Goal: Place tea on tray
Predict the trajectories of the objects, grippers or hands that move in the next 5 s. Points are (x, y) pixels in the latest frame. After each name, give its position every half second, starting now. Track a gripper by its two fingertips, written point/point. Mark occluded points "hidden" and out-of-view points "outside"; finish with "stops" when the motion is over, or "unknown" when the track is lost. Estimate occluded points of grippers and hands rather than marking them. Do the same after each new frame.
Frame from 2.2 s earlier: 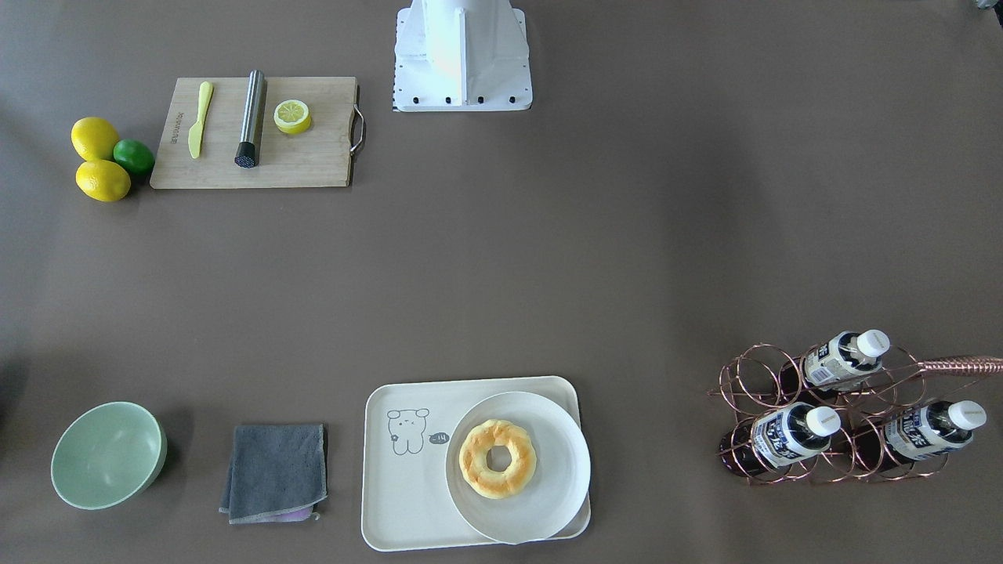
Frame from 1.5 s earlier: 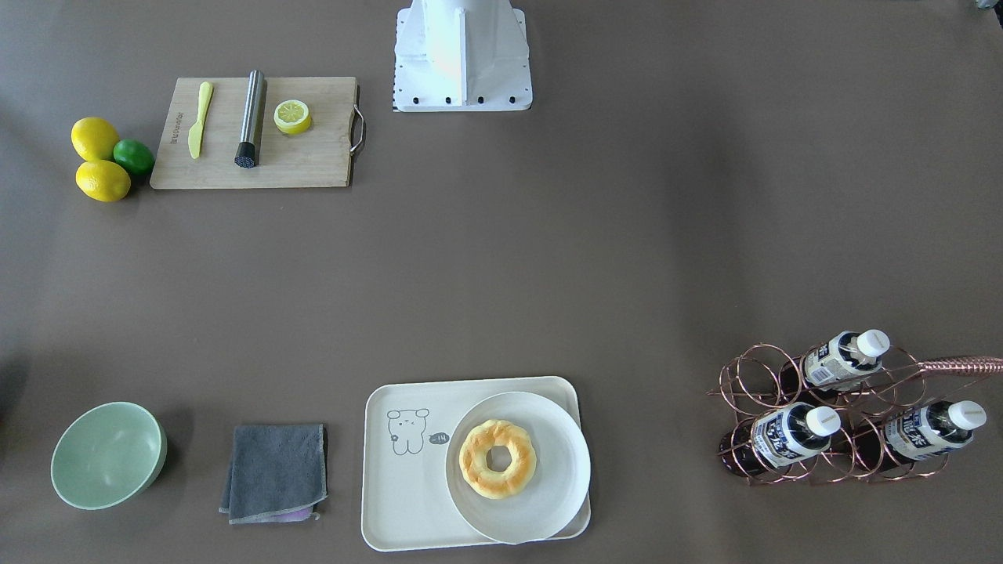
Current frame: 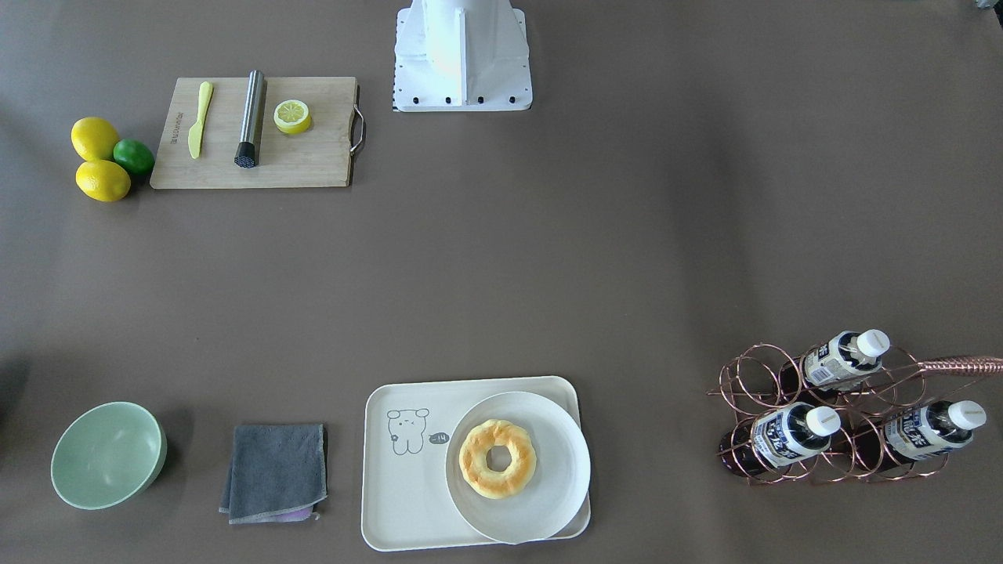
robot's left gripper: outside outside outside outside outside outside outside outside outside/(999, 225) outside/(950, 249) (949, 286)/(881, 280)

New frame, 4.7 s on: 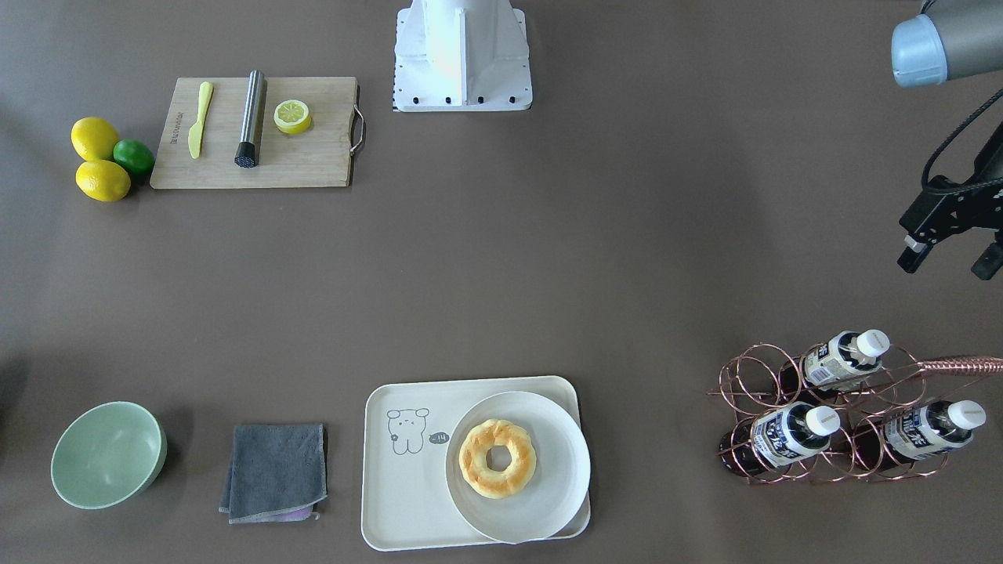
tea bottle with white cap: (834, 362) (834, 362) (834, 362) (834, 362) (834, 362) (834, 362) (840, 363) (858, 366) (879, 331) (791, 285) (690, 246)
robot's left gripper: (986, 274)/(916, 266) (935, 297)/(870, 292) (912, 324)/(847, 320) (905, 337)/(842, 331) (902, 344)/(842, 337) (896, 347)/(845, 340) (887, 351)/(853, 347) (904, 356)/(878, 353) (971, 312)/(940, 308) (946, 223)/(914, 220) (731, 209)/(702, 208)

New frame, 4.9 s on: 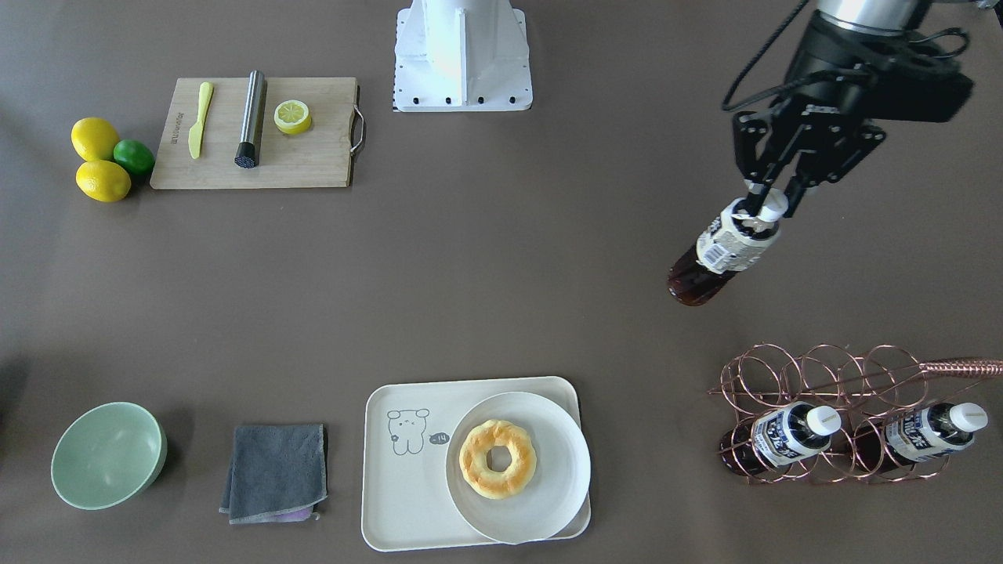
tea bottle with white cap: (726, 251) (590, 234) (501, 224) (487, 224) (473, 224) stops
robot's left gripper: (802, 212)/(773, 210) (581, 198)/(554, 198) (503, 182)/(477, 180) (473, 182)/(449, 180) (477, 194)/(454, 191) (492, 189)/(440, 182) (529, 190)/(461, 183) (621, 221)/(553, 219) (710, 260)/(642, 260) (839, 264)/(772, 264) (997, 245)/(929, 243)
robot's right gripper: outside outside outside outside outside outside outside outside outside outside (16, 269)/outside

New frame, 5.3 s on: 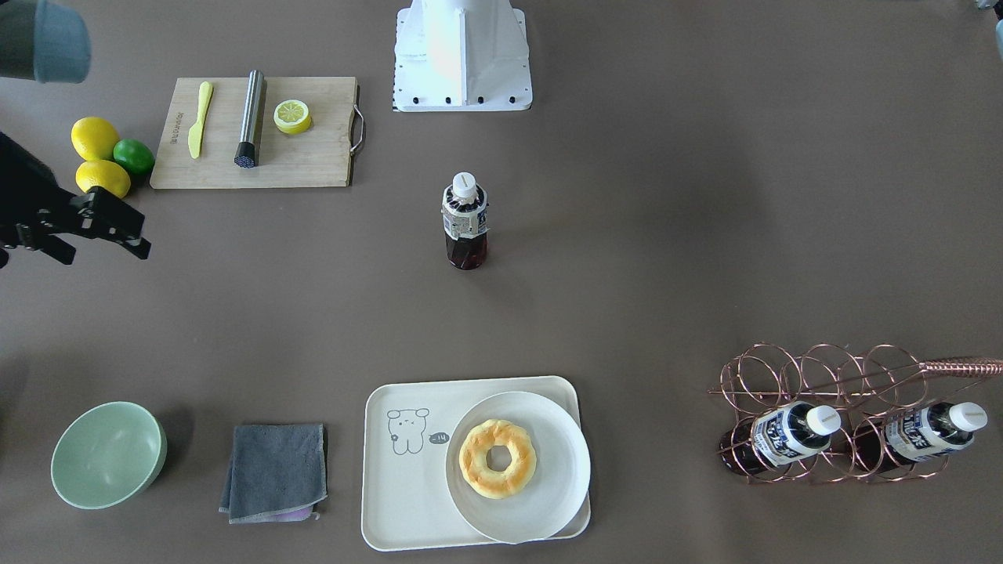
tea bottle with white cap: (465, 222) (465, 222) (465, 222) (465, 222) (465, 222) (465, 222) (465, 222) (465, 222) (448, 239) (405, 282) (374, 358)
robot's right gripper: (139, 253)/(69, 258) (374, 205)/(308, 211) (460, 157)/(394, 159) (497, 161)/(436, 161) (491, 178)/(442, 177) (488, 188)/(443, 188) (489, 193)/(446, 193) (485, 194)/(446, 194) (475, 191)/(452, 191) (434, 222)/(407, 223) (357, 341)/(327, 343)

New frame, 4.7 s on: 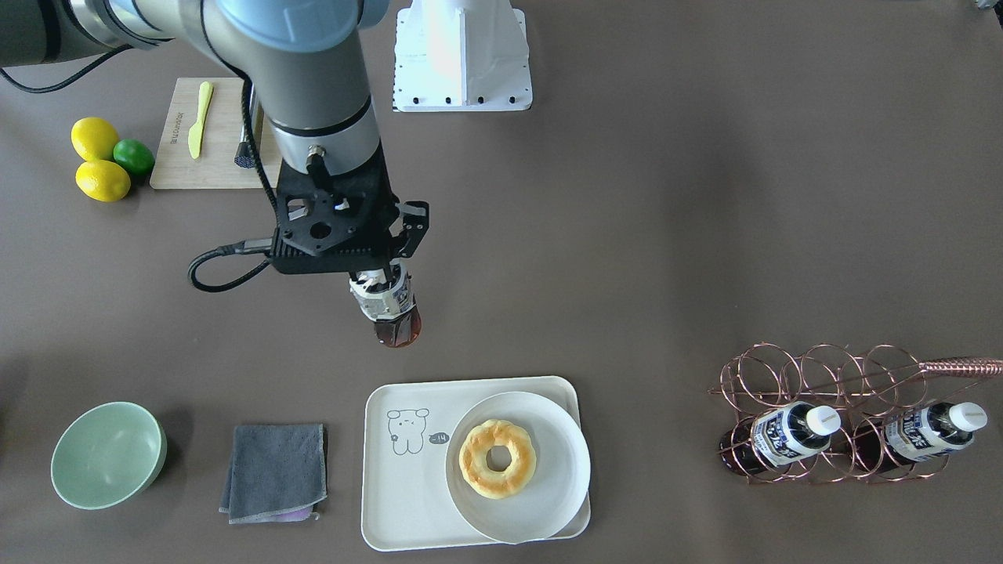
tea bottle with white cap: (386, 302) (364, 407) (379, 443) (392, 447) stops
robot's right gripper: (391, 271)/(362, 272) (355, 389)/(325, 391) (371, 430)/(343, 433) (388, 429)/(360, 432) (391, 430)/(361, 434) (412, 422)/(329, 433) (308, 317)/(222, 324) (109, 258)/(16, 252) outside outside outside

